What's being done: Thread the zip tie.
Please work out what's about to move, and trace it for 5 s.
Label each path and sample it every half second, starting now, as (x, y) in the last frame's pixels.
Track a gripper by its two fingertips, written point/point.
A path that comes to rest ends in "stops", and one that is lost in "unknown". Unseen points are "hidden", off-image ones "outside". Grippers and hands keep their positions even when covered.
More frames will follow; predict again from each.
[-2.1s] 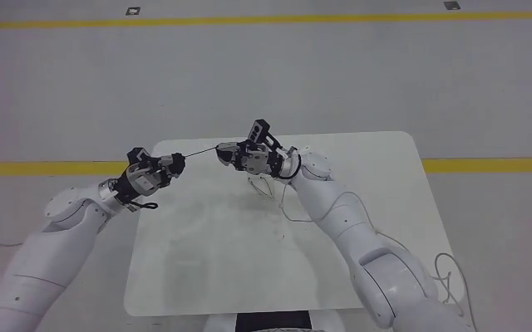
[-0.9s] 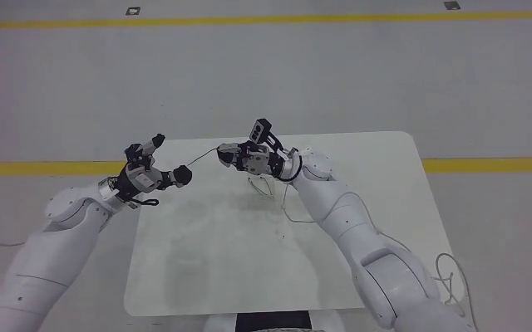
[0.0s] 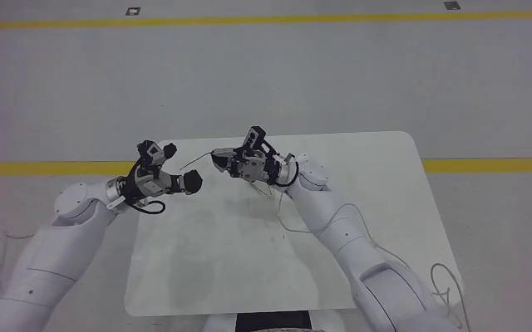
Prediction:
black zip tie: (198, 159) (193, 164) (192, 167) (191, 167) (191, 169) (191, 170) (191, 171) (192, 172) (192, 173) (191, 175) (185, 173)
robot's left gripper: (201, 182)/(172, 147) (204, 174)/(180, 148) (202, 168)/(188, 152) (202, 168)/(191, 155) (203, 168)/(196, 159) (202, 165)/(200, 162) (204, 168)/(199, 161) (204, 170)/(201, 165) (204, 171)/(201, 167) (203, 172)/(202, 171) (197, 170)/(197, 170)
robot's right gripper: (212, 152)/(212, 152) (206, 159)/(206, 160) (208, 162)/(208, 163) (208, 164)/(207, 164) (205, 167)/(205, 168) (205, 167)/(205, 167) (203, 168)/(203, 169) (205, 170)/(205, 171) (206, 171)/(206, 171) (205, 172)/(205, 172) (217, 150)/(216, 174)

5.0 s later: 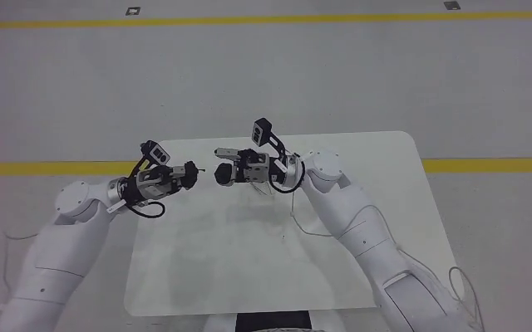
black zip tie: (185, 173) (180, 172) (153, 164) (147, 161) stops
robot's left gripper: (197, 170)/(197, 170) (193, 169)/(193, 169) (165, 161)/(164, 161) (157, 156)/(157, 156) stops
robot's right gripper: (217, 150)/(216, 174) (224, 148)/(229, 177) (224, 148)/(230, 177) (225, 163)/(253, 172) (228, 190)/(261, 177) (221, 181)/(254, 158) (229, 184)/(261, 160) (235, 190)/(266, 166) (241, 191)/(271, 165) (252, 186)/(269, 172) (259, 191)/(265, 185)

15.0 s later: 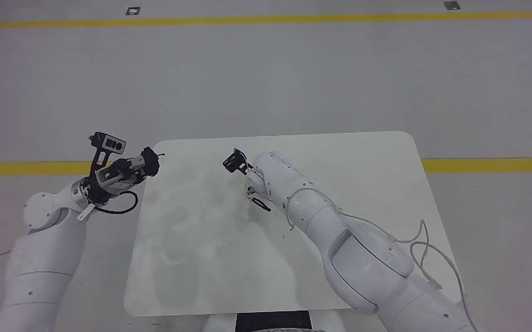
black zip tie: (145, 160) (145, 160) (145, 160) (145, 160) (145, 160) (145, 160) (145, 160) (145, 160) (145, 160) (169, 152) (178, 150)
black zip tie: (254, 185) (254, 187) (253, 183) (255, 173) (256, 156) (257, 147) (253, 137) (247, 127) (241, 117) (226, 110) (214, 116)
robot's left gripper: (157, 156)/(157, 156) (157, 156)/(157, 156) (157, 156)/(157, 156) (157, 156)/(157, 156) (157, 156)/(157, 156) (157, 156)/(157, 156) (157, 156)/(157, 156) (157, 156)/(157, 156) (157, 156)/(157, 156) (179, 146)/(179, 146) (188, 145)/(188, 145)
robot's right gripper: (255, 186)/(258, 184) (257, 189)/(259, 187) (259, 180)/(260, 180) (257, 175)/(258, 175) (258, 159)/(258, 159) (257, 145)/(257, 145) (258, 145)/(258, 145) (249, 120)/(249, 121) (240, 119)/(240, 119) (225, 113)/(225, 113) (213, 119)/(213, 119)

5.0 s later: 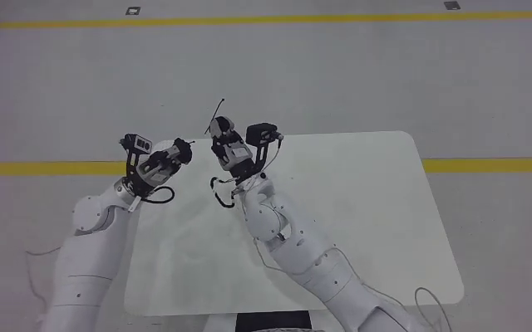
black zip tie: (214, 116) (209, 120) (204, 123) (199, 126) (199, 127) (199, 128) (198, 130) (197, 132) stops
robot's right gripper: (213, 119)/(213, 119) (198, 126)/(198, 126) (196, 129)/(196, 128) (198, 128)/(199, 128) (199, 128)/(200, 128) (199, 129)/(200, 129) (197, 133)/(198, 133) (198, 132)/(199, 132) (196, 136)/(196, 136) (196, 136)/(196, 136) (185, 139)/(212, 126)

